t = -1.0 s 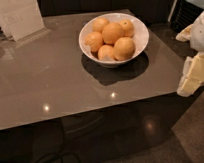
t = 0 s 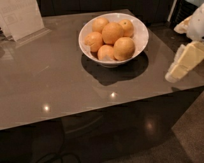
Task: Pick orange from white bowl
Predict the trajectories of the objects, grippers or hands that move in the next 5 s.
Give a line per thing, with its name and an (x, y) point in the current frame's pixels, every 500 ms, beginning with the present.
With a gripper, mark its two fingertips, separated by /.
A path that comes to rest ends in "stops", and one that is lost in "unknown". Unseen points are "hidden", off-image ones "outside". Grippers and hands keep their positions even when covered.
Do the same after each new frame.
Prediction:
large orange: (124, 49) (124, 49) (124, 49) (124, 49) (124, 49) (124, 49) (124, 49) (124, 49) (124, 49) (124, 49) (126, 44)
robot gripper: (170, 79)/(176, 30) (154, 67)/(163, 24) (138, 55)/(149, 18) (130, 57)/(140, 24) (123, 58)/(131, 30) (118, 61)/(127, 36) (116, 62)/(125, 38) (117, 58)/(123, 42) (117, 57)/(123, 43) (117, 57)/(123, 43) (120, 51)/(125, 38)

